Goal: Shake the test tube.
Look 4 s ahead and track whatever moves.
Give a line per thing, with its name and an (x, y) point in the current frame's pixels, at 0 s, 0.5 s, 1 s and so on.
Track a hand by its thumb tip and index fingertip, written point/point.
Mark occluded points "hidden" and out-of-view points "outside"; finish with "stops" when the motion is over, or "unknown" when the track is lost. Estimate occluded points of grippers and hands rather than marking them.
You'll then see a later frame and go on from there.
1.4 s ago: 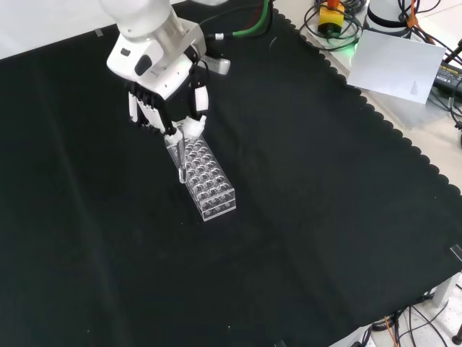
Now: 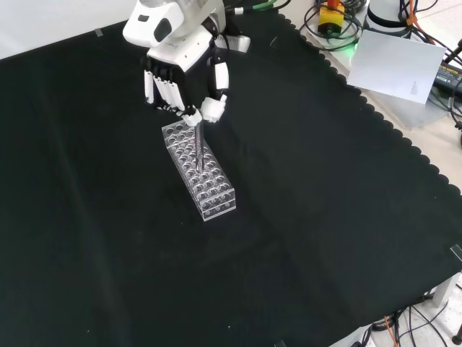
clear glass test tube: (199, 143) (181, 120) (164, 94) (162, 97) (172, 126) (184, 144) (182, 134) (168, 106) (160, 92)
white five-fingered robot hand: (207, 114)/(195, 120) (189, 93)/(176, 98) (171, 70)/(159, 73) (169, 72)/(156, 75) (180, 97)/(168, 102) (193, 115)/(181, 122) (190, 107)/(178, 114) (175, 82)/(162, 86) (167, 69)/(154, 72)

